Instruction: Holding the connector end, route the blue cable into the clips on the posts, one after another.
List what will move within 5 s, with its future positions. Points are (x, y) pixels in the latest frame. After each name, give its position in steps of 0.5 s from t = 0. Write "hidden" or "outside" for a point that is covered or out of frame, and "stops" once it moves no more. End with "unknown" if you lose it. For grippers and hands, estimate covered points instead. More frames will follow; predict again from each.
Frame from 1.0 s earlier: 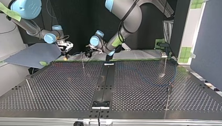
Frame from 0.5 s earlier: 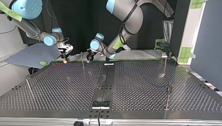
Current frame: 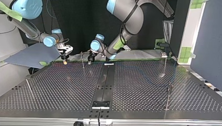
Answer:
robot's left gripper: (89, 63) (89, 65) (89, 65) (90, 63) (87, 59) (85, 53) (83, 48) (83, 49) (83, 50) (83, 50) (84, 48)

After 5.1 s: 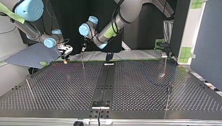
robot's left gripper: (84, 49) (86, 52) (88, 48) (91, 50) (93, 50) (96, 48) (101, 42) (107, 35) (114, 28) stops
robot's right gripper: (67, 61) (67, 61) (68, 61) (68, 61) (68, 61) (68, 61) (68, 61) (65, 61) (59, 60) (55, 63) (55, 63)

